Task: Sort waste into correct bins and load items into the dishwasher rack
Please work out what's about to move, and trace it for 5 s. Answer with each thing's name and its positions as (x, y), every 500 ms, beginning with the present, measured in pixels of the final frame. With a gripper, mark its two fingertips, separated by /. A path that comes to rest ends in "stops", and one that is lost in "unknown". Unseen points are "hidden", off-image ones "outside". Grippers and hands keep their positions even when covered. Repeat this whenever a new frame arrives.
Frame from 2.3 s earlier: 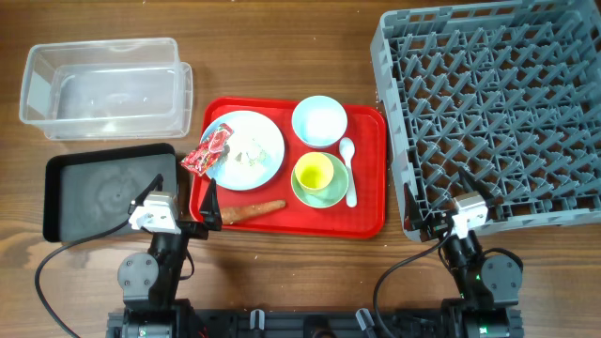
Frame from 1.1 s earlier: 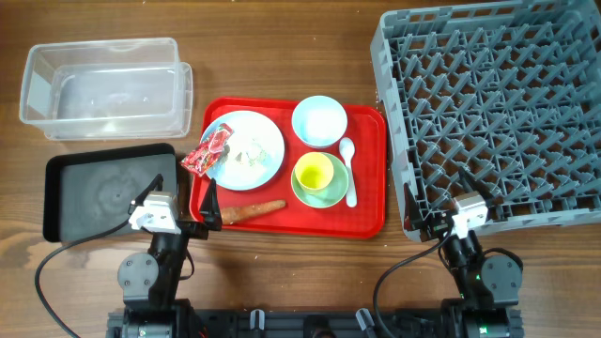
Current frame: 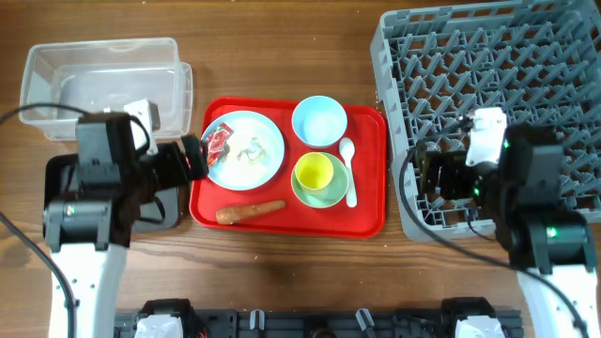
crumpled white tissue: (250, 153) (250, 153) (250, 153) (248, 149) hidden hidden (109, 95) stops
robot's left gripper: (157, 159)/(205, 147) (198, 129)/(241, 120) (231, 145)/(255, 141) (243, 144)/(243, 144) (142, 70)/(142, 70) (127, 91)/(146, 80) (200, 161)/(222, 157) (204, 170)/(225, 171) (198, 164)/(218, 165) (199, 166)/(211, 167) (202, 168)/(202, 168)

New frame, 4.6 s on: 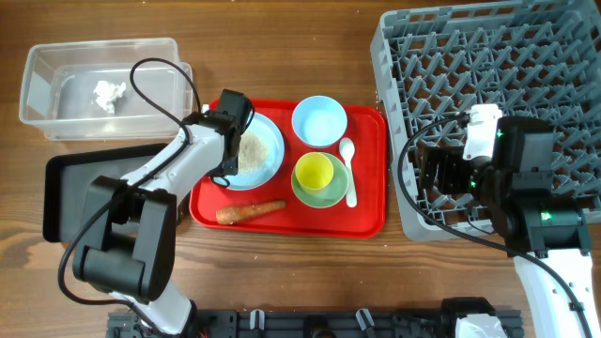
yellow cup: (314, 172) (314, 172) (314, 172) (314, 172) (314, 173) (314, 176) (318, 144) (348, 111) (361, 100) (363, 103) (364, 106)
robot's left gripper: (202, 166)/(208, 167) (198, 168)/(198, 168) (173, 91)/(173, 91) (129, 82)/(141, 77) (196, 143)/(216, 136) (296, 173)/(314, 176) (304, 130)/(304, 130) (341, 105)/(341, 105) (350, 111)/(350, 111) (353, 115)/(353, 115) (355, 120)/(358, 117)
robot's right gripper: (418, 153)/(469, 150) (419, 151)/(469, 148) (419, 150)/(470, 147) (419, 150)/(470, 147) (419, 150)/(470, 147) (419, 150)/(470, 147) (426, 141)/(478, 143) (362, 130)/(385, 97) (365, 126)/(384, 85) (366, 136)/(376, 94) (368, 131)/(375, 100)

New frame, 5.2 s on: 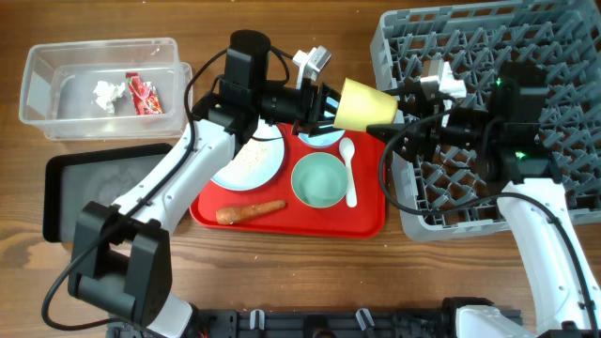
yellow cup: (364, 107) (413, 90) (494, 84) (573, 124) (590, 153) (588, 149) stops
robot's left gripper: (355, 123)/(361, 116) (303, 117)/(322, 104) (205, 127)/(245, 112) (190, 131)/(233, 115) (190, 132)/(233, 116) (190, 134)/(233, 118) (190, 136)/(233, 120) (190, 137)/(233, 121) (190, 137)/(233, 121) (188, 144)/(232, 128) (185, 147)/(229, 131)
robot's right gripper: (369, 126)/(377, 98) (397, 103)/(412, 86) (499, 94)/(528, 102) (576, 132)/outside (593, 145)/outside (587, 103)/outside (589, 126)/(593, 131) outside (592, 107)/outside (412, 108)/(437, 108) (343, 170)/(361, 166)

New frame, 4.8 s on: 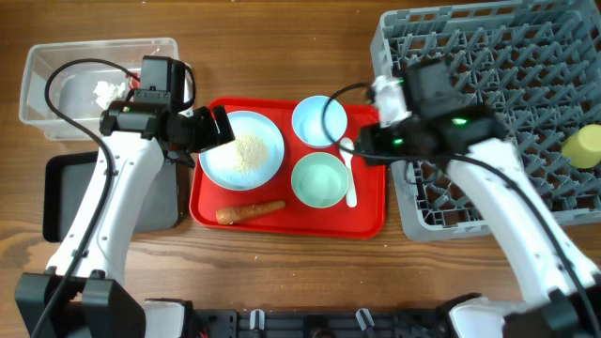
green bowl: (319, 180) (324, 180) (325, 180) (327, 180) (351, 161) (465, 65) hidden hidden (535, 51) (522, 54) (521, 54)
robot's right gripper: (355, 149)/(378, 143) (339, 184)/(345, 183) (340, 173)/(354, 171) (350, 177)/(361, 175) (354, 174)/(355, 174) (467, 62)/(468, 62) outside outside (558, 70)/(576, 70) (536, 80)/(558, 79) (397, 83)/(429, 72)

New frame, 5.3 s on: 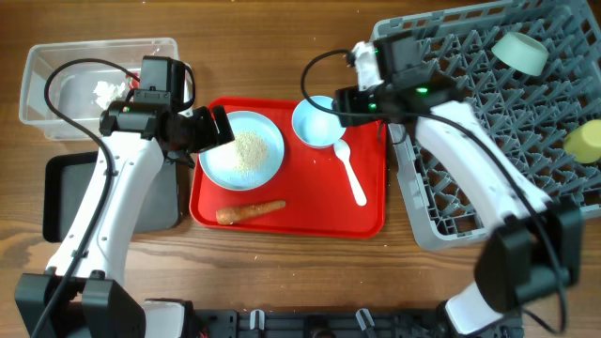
light blue bowl: (319, 122) (327, 106) (427, 68) (554, 52) (522, 81) (500, 83) hidden (484, 88) stops
robot's right gripper: (335, 106)/(362, 100) (342, 125)/(345, 125) (424, 53)/(424, 53) (596, 70)/(597, 70) (543, 82)/(544, 82) (486, 90)/(513, 88) (408, 73)/(447, 67) (328, 143)/(360, 138) (334, 154)/(365, 155) (334, 147)/(361, 147) (341, 151)/(358, 151)

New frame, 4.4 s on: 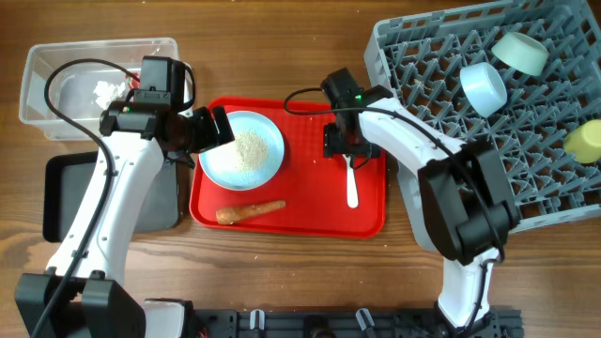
white spoon: (350, 172) (351, 173) (352, 174) (370, 174) (423, 171) (429, 187) (424, 191) (422, 189) (415, 183) stops
robot's left gripper: (185, 148)/(229, 132) (185, 148)/(229, 132) (185, 148)/(229, 132) (185, 148)/(229, 132) (185, 148)/(229, 132) (185, 149)/(229, 133) (185, 149)/(229, 133) (185, 149)/(229, 133) (185, 149)/(229, 133) (185, 149)/(229, 133) (210, 135)/(256, 127)
robot's right gripper: (333, 150)/(363, 150) (340, 150)/(359, 151) (343, 151)/(356, 151) (348, 142)/(362, 141) (421, 131)/(437, 129) (415, 158)/(431, 157) (408, 158)/(431, 156) (394, 162)/(415, 161) (386, 156)/(407, 157) (384, 155)/(406, 156) (413, 142)/(450, 147)

